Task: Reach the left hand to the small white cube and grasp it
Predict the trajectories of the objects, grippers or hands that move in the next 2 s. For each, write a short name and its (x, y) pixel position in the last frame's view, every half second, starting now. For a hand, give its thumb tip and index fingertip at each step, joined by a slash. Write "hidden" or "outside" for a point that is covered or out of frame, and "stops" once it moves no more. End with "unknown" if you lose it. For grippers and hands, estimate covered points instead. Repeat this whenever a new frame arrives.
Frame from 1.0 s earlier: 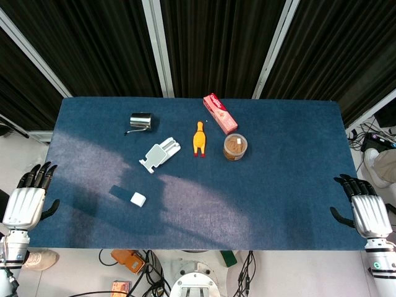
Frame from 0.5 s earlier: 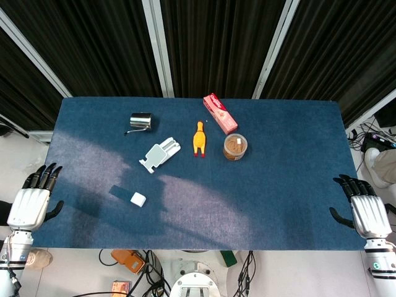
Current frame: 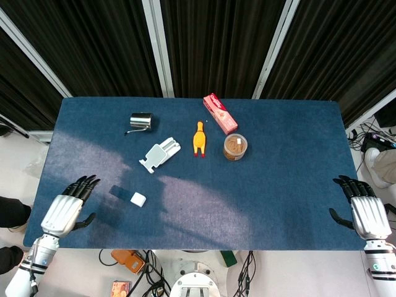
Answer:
left robot hand: (94, 214)/(100, 180) (123, 215)/(135, 186) (134, 211)/(144, 190) (137, 209)/(143, 194) (139, 202)/(145, 188)

